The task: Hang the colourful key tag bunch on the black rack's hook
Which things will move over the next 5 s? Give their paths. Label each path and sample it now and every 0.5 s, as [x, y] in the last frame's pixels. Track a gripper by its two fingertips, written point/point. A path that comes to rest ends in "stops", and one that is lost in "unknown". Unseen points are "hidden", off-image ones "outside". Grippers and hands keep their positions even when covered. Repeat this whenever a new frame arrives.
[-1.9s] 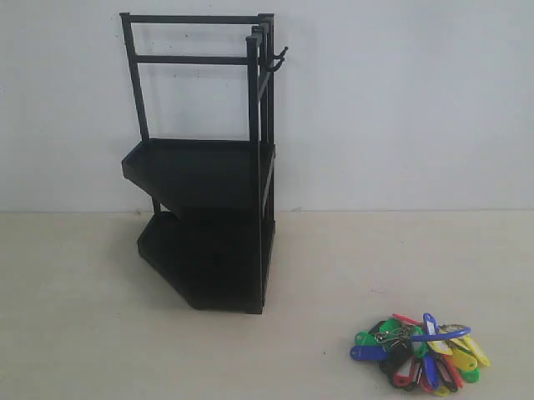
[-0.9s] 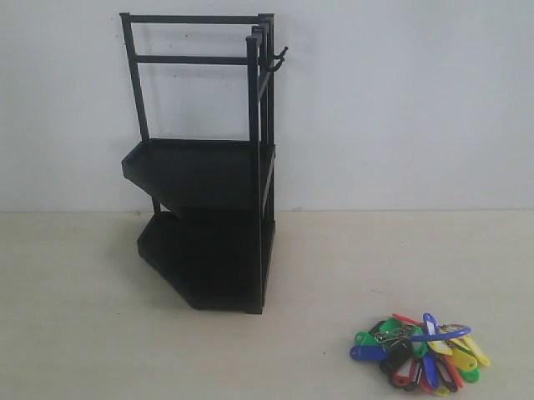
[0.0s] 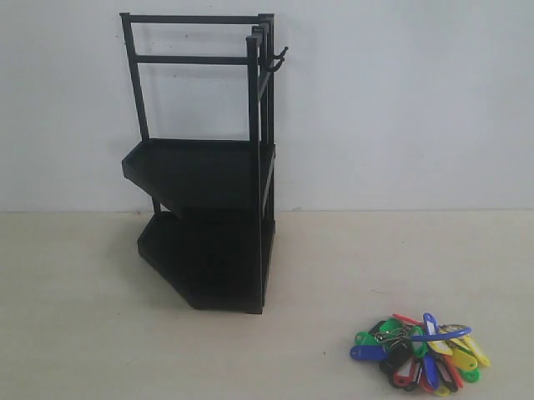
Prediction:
colourful key tag bunch: [420, 352] [420, 352] [420, 352] [420, 352] [416, 351] [414, 352] [410, 349] [410, 351] [416, 318] [420, 296] [421, 291]
robot's right gripper: outside [478, 324]/[507, 335] [441, 318]/[488, 349] [448, 318]/[489, 351] [421, 303]/[462, 333] [416, 311]/[456, 340] [426, 317]/[444, 331] [431, 313]/[433, 315] [434, 218]/[436, 219] [430, 208]/[432, 208] [434, 209]/[436, 209]

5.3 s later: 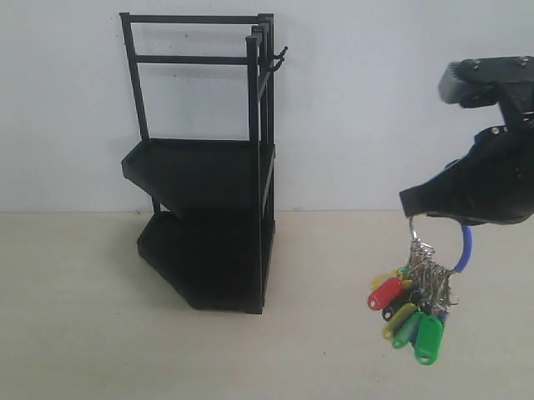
colourful key tag bunch: [421, 288] [420, 280] [410, 242] [360, 185] [310, 127] [300, 121] [286, 130] [279, 138] [274, 142] stops
robot's right gripper: [426, 205]/[428, 204] [417, 203]/[419, 202] [402, 159]/[404, 159] [369, 91]/[371, 91] [314, 41]/[316, 41] [277, 51]/[279, 50] [275, 57]/[277, 56] [257, 60]/[295, 49] [280, 50]/[320, 42] [354, 125]/[382, 120] [451, 337]/[452, 337]

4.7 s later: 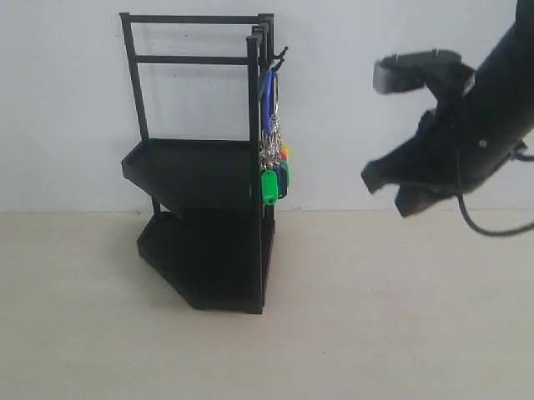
robot's right gripper: [400, 210]/[404, 210] [468, 371]/[468, 371] [448, 344]/[448, 344] [473, 221]/[474, 220] [478, 234]/[479, 234] outside outside outside outside outside outside

